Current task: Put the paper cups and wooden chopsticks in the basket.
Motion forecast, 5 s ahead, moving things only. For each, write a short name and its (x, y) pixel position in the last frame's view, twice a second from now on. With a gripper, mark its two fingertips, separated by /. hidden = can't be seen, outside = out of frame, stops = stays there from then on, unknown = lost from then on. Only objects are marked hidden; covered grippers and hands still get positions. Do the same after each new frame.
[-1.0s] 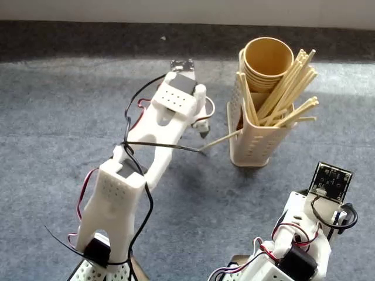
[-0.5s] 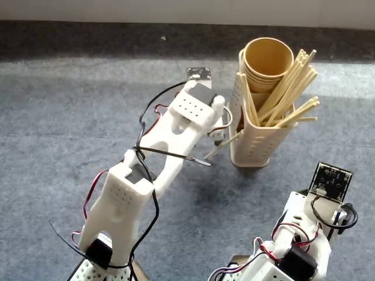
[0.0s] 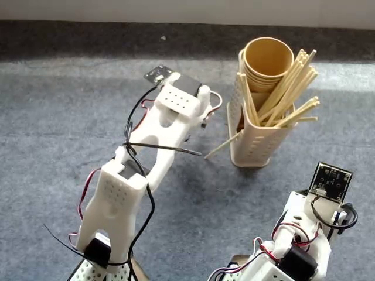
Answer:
wooden chopstick: (246, 130) (246, 130) (246, 130) (245, 129) (245, 129) (246, 129) (249, 126) (250, 123) stops
left gripper: (185, 140)/(203, 128) (193, 151)/(212, 140) (202, 161)/(215, 152) (202, 154)/(206, 149) (200, 144)/(203, 139) (197, 161)/(202, 155) (174, 134)/(186, 125) (187, 135)/(199, 126) (216, 152)/(220, 148) (199, 139)/(202, 135) (210, 139)/(216, 135)

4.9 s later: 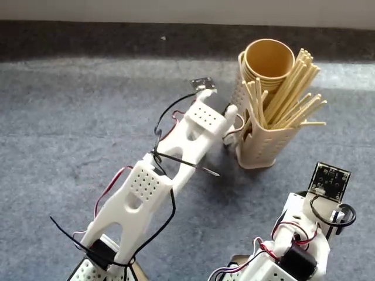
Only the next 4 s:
left gripper: (224, 152)/(229, 148) (151, 86)/(163, 84) (78, 20)/(96, 19) (75, 115)/(95, 117) (104, 147)/(112, 146) (111, 159)/(116, 157) (111, 172)/(116, 172) stops
right gripper: (306, 191)/(331, 198) (297, 184)/(332, 189) (287, 178)/(333, 179) (277, 173)/(320, 171) (283, 177)/(314, 179) (289, 180)/(309, 183) (294, 183)/(303, 184) stops

